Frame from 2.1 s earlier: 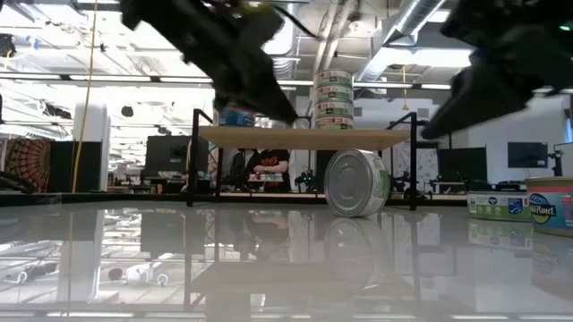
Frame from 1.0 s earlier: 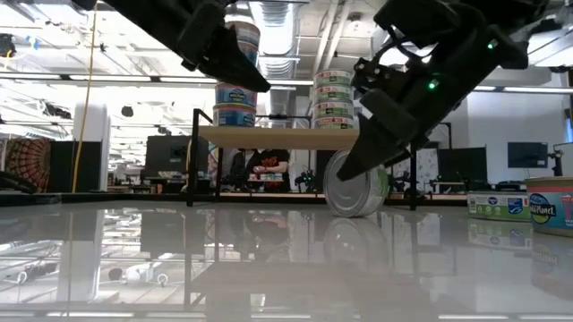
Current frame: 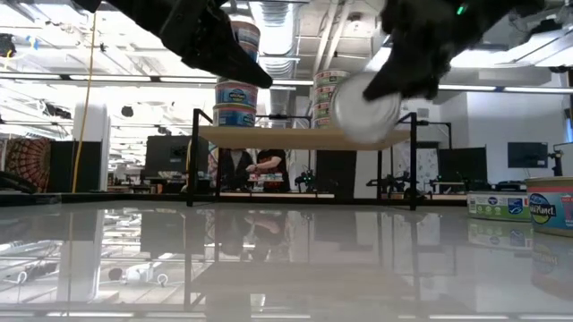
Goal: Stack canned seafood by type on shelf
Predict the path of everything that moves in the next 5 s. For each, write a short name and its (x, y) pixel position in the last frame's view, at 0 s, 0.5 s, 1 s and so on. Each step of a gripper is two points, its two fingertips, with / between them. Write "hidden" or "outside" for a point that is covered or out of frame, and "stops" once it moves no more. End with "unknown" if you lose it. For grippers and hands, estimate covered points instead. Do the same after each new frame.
green tuna can: (365, 107) (359, 76) (353, 45) (346, 44) (339, 63) (339, 63) (338, 63) stops
robot's left gripper: (271, 84)/(271, 83) (293, 42)/(290, 44) (306, 27)/(296, 28) (294, 16)/(268, 9) (303, 42)/(293, 39) (303, 39)/(295, 41) (303, 38)/(295, 40) (302, 41)/(294, 43) (302, 33)/(294, 35) (298, 35)/(293, 38) (291, 54)/(291, 51)
robot's right gripper: (365, 95)/(368, 104) (375, 20)/(378, 35) (357, 17)/(359, 32) (339, 37)/(342, 50) (336, 56)/(340, 69) (336, 56)/(339, 70) (335, 54)/(340, 76) (339, 49)/(346, 71) (337, 58)/(345, 79) (351, 52)/(360, 69) (381, 44)/(386, 62)

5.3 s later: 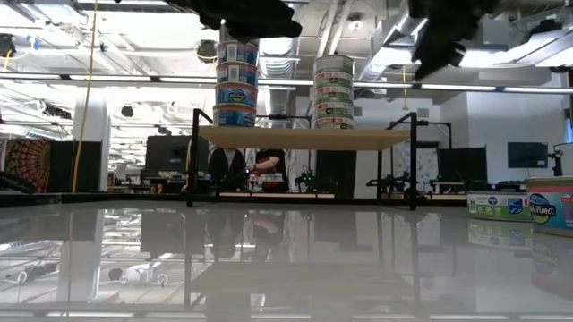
green tuna can: (500, 206) (500, 206) (500, 206) (485, 206) (448, 209) (440, 209) (434, 198) (425, 182) (424, 180) (480, 210) (480, 210)
robot's left gripper: (300, 32)/(293, 19) (296, 45)/(296, 28) (295, 44)/(295, 24) (269, 18)/(267, 2) (246, 56)/(242, 44) (257, 84)/(255, 71) (261, 60)/(262, 48) (254, 64)/(256, 54) (253, 65)/(255, 57) (253, 65)/(255, 58) (255, 62)/(257, 53)
robot's right gripper: (410, 61)/(412, 78) (498, 159)/(498, 158) (521, 174)/(530, 162) (526, 212)/(525, 197) (411, 187)/(416, 190) (402, 161)/(398, 165) (387, 205)/(382, 203) (380, 220)/(377, 216) (384, 230)/(379, 223) (378, 215)/(373, 209) (427, 190)/(411, 187)

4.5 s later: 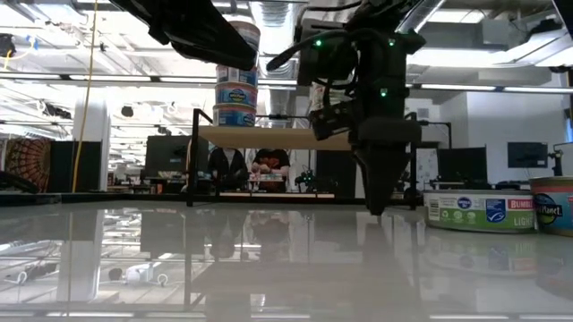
green tuna can: (480, 210) (480, 210) (467, 190) (461, 181) (451, 180) (451, 180) (450, 180) (463, 180) (418, 114) (379, 56) (353, 29)
robot's left gripper: (253, 65)/(255, 58) (255, 62)/(257, 53) (256, 58)/(258, 48) (253, 49)/(254, 37) (251, 50)/(250, 36) (248, 53)/(244, 41) (259, 31)/(249, 12) (257, 36)/(247, 16) (259, 35)/(252, 18) outside (285, 6)/outside
robot's right gripper: (378, 215)/(373, 209) (427, 190)/(411, 187) (421, 208)/(406, 202) (409, 225)/(396, 216) (390, 163)/(385, 161) (422, 96)/(421, 108) (442, 130)/(441, 143) (463, 171)/(463, 176) (457, 145)/(453, 151) (367, 29)/(371, 45) (357, 14)/(360, 28)

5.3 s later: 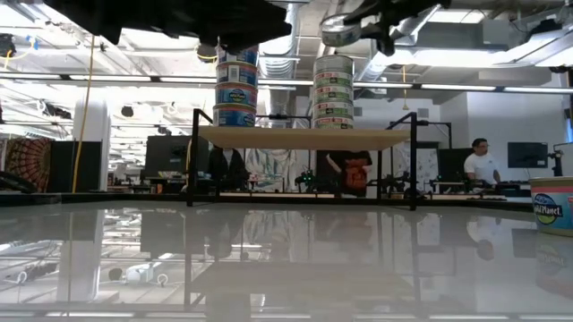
green tuna can: (341, 30) (344, 49) (343, 50) (342, 51) (340, 51) (338, 51) (338, 51) (334, 48) (332, 47) (336, 115) (341, 201)
robot's left gripper: (291, 30)/(287, 18) (289, 38)/(288, 31) (287, 46)/(286, 44) (286, 30)/(284, 26) (285, 34)/(283, 31) (285, 35)/(283, 31) (285, 35)/(283, 32) (285, 35)/(283, 32) (281, 28)/(278, 23) (284, 75)/(286, 68) (276, 56)/(277, 45)
robot's right gripper: (342, 22)/(345, 36) (343, 42)/(346, 55) (340, 37)/(345, 58) (333, 41)/(338, 62) (327, 43)/(332, 63) (326, 45)/(331, 65) (323, 47)/(329, 65) (316, 43)/(321, 61) (321, 54)/(329, 69) (342, 20)/(349, 37) outside/(371, 16)

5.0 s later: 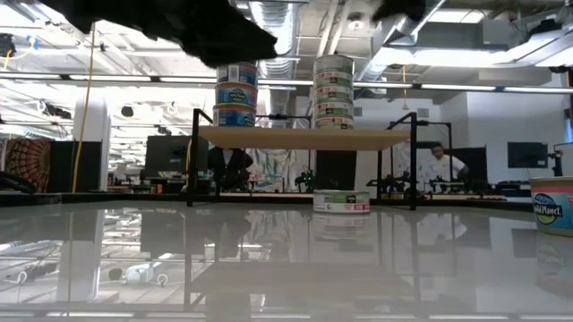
green tuna can: (341, 201) (341, 201) (341, 201) (344, 204) (365, 206) (361, 206) (345, 206) (330, 196) (368, 192) (443, 209) (445, 209)
robot's left gripper: (276, 56)/(277, 45) (272, 68)/(272, 54) (265, 82)/(264, 68) (263, 85)/(262, 71) (267, 127)/(267, 112) (308, 185)/(313, 183) (306, 219)/(309, 221) (304, 221)/(304, 222) (315, 204)/(315, 204) (330, 185)/(331, 179) (362, 143)/(370, 132)
robot's right gripper: outside/(371, 16) (354, 114)/(355, 121) (327, 190)/(336, 187) (335, 204)/(338, 202) (380, 147)/(376, 150) (437, 207)/(421, 198) (380, 212)/(369, 205) (365, 200)/(356, 196) (295, 127)/(295, 133) (330, 128)/(328, 133) (455, 183)/(446, 179)

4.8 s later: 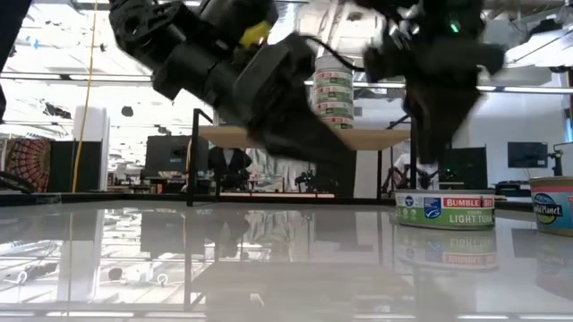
green tuna can: (445, 209) (445, 209) (445, 209) (445, 209) (445, 209) (440, 209) (426, 209) (412, 209) (398, 208) (372, 203) (346, 197)
robot's left gripper: (341, 170)/(346, 161) (376, 130)/(387, 118) (405, 157)/(422, 149) (408, 171)/(425, 164) (410, 167)/(427, 160) (389, 214)/(404, 211) (356, 247)/(362, 248) (333, 243)/(338, 242) (326, 246)/(330, 248) (303, 251)/(305, 249) (293, 224)/(292, 223)
robot's right gripper: (422, 161)/(415, 161) (458, 160)/(451, 163) (493, 182)/(479, 182) (531, 167)/(512, 169) (531, 148)/(513, 153) (502, 144)/(488, 149) (493, 125)/(480, 136) (471, 81)/(454, 102) (405, 55)/(395, 80) (407, 54)/(397, 79) (399, 85)/(388, 103)

